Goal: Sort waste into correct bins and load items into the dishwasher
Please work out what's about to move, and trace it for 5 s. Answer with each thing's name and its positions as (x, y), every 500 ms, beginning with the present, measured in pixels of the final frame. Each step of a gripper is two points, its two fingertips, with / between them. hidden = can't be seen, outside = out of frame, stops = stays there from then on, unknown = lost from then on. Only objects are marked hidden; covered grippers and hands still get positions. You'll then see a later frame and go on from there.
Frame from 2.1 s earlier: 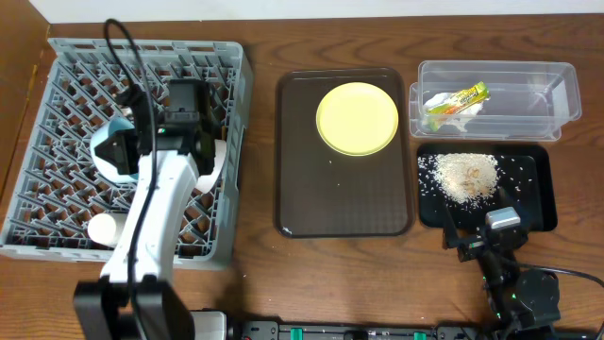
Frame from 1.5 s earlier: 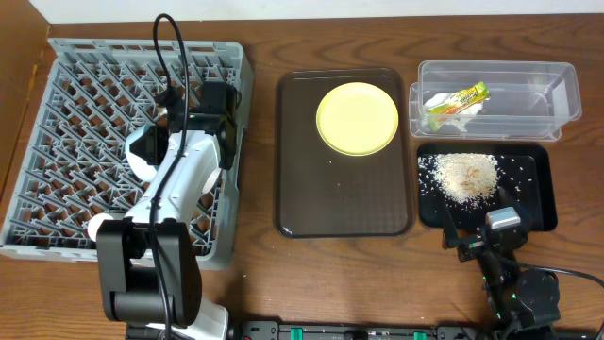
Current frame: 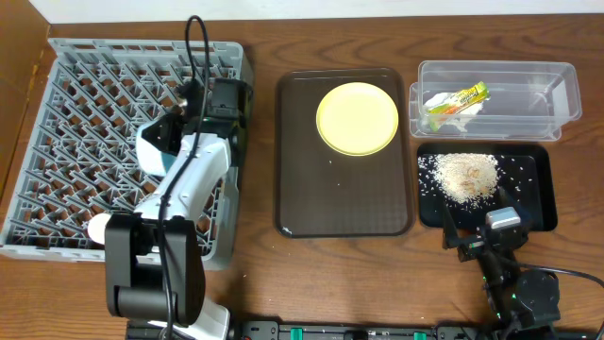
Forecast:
light blue bowl: (155, 147) (163, 145) (163, 145) (163, 145) (163, 145) (163, 145) (163, 145) hidden (163, 145) (163, 145) (181, 149)
yellow plate: (357, 119) (357, 119) (357, 119) (361, 123) (366, 127) (346, 164) (366, 162) (333, 117) (196, 93) (120, 123) (119, 146)
left gripper: (142, 133)/(149, 141) (179, 132)/(182, 149) (333, 165)/(321, 132) (336, 156)/(328, 136) (340, 146)/(335, 140) (332, 169)/(325, 144) (331, 176)/(327, 151) (298, 138)/(294, 132) (176, 134)/(172, 129) (101, 168)/(97, 162) (91, 188)/(86, 182)

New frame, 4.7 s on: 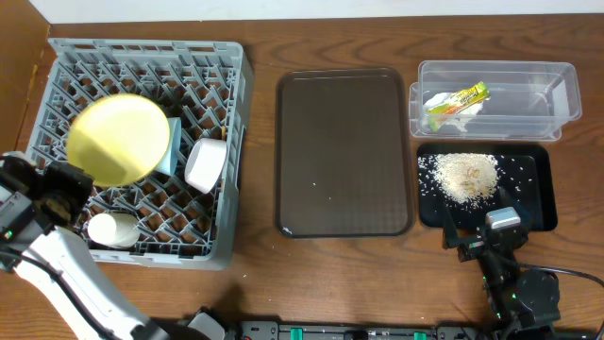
light blue bowl: (163, 145) (192, 152) (189, 152) (189, 152) (189, 152) (189, 152) (189, 152) (189, 152) (189, 152) (191, 148) (193, 144)
yellow plate: (118, 140) (119, 150) (118, 155) (103, 152) (88, 148) (85, 148) (98, 150) (106, 155) (106, 163) (82, 176) (59, 189)
white bowl: (206, 165) (206, 165) (205, 161) (204, 161) (204, 160) (204, 160) (204, 160) (204, 160) (204, 160) (206, 156) (208, 152)
left gripper: (93, 180)/(89, 175) (89, 193)/(84, 187) (98, 182)/(96, 175) (88, 185)/(85, 178) (79, 188)/(73, 181) (82, 187)/(75, 181) (99, 177)/(92, 171) (106, 172)/(99, 166) (108, 175)/(100, 168) (96, 185)/(89, 178) (85, 194)/(78, 189)

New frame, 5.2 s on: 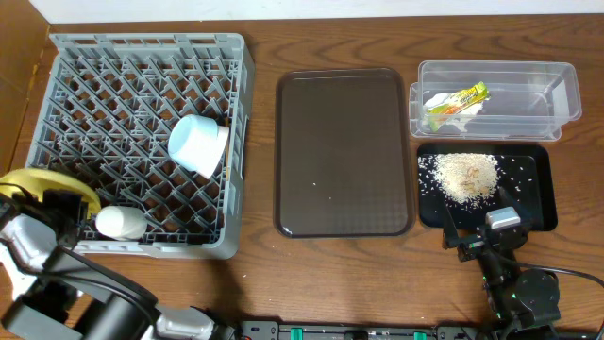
left gripper: (80, 198)/(74, 193) (106, 189)/(95, 175) (176, 191)/(163, 158) (220, 207)/(186, 175) (235, 173)/(161, 171) (239, 199)/(184, 197) (246, 192)/(191, 191) stops

